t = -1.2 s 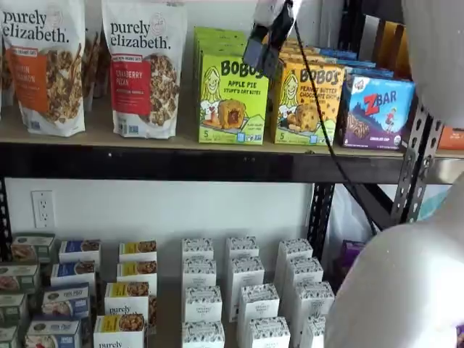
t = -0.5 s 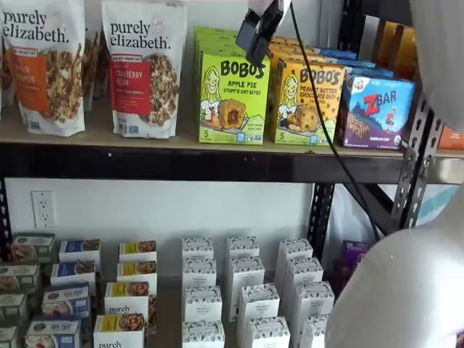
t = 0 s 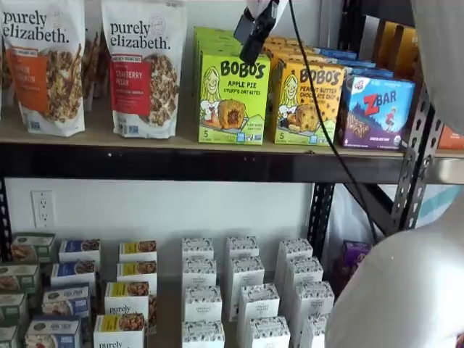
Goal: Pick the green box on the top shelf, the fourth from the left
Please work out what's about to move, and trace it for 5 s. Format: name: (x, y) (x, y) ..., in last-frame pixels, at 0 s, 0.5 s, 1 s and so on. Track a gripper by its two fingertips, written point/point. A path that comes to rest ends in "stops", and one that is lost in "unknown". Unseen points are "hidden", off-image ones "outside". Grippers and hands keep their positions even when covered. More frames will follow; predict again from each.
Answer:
robot gripper: (247, 62)/(239, 41) (251, 66)/(243, 46) (254, 70)/(245, 52) (254, 77)/(244, 61) (252, 86)/(243, 69) (251, 91)/(242, 75) (249, 92)/(244, 81) stops

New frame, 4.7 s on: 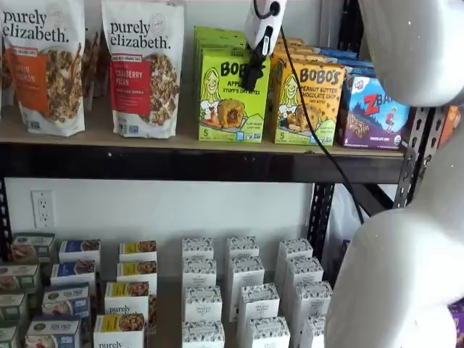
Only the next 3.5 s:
green Bobo's apple pie box: (233, 96) (232, 95) (232, 94) (235, 89) (240, 88) (249, 89) (260, 100) (267, 107)
robot gripper: (247, 89)/(243, 80) (247, 88)/(243, 79) (246, 86)/(242, 77) (249, 80)/(245, 70) (255, 78)/(251, 68) (265, 79)/(260, 70) (277, 91)/(272, 81) (284, 98)/(278, 88)

